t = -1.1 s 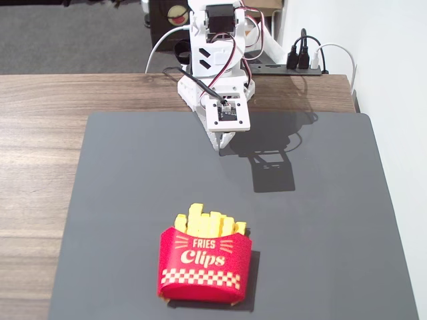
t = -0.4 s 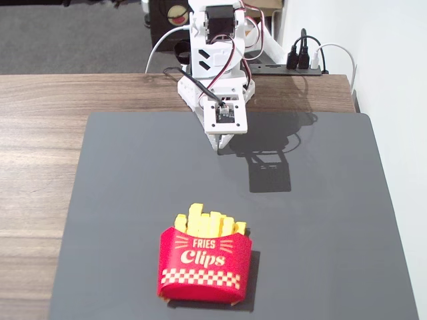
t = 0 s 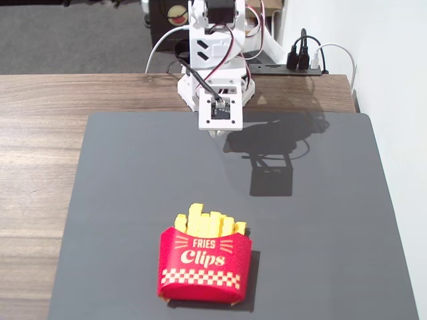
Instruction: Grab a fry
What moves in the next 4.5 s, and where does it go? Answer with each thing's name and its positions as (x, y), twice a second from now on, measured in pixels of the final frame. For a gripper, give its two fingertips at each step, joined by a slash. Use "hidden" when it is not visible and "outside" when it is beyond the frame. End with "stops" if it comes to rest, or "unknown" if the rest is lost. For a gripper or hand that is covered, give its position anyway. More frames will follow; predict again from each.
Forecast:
yellow toy fry: (193, 237) (193, 237) (193, 237) (193, 237) (193, 237) (193, 230) (193, 222) (195, 206) (197, 185) (200, 164)
gripper: (214, 134)/(215, 135) (194, 143)/(211, 145) (175, 174)/(192, 177) (180, 201)/(198, 203) (184, 215)/(200, 217) (190, 217)/(195, 218) (191, 213)/(196, 214) (196, 184)/(201, 184) (200, 159)/(205, 159) (202, 139)/(207, 139)

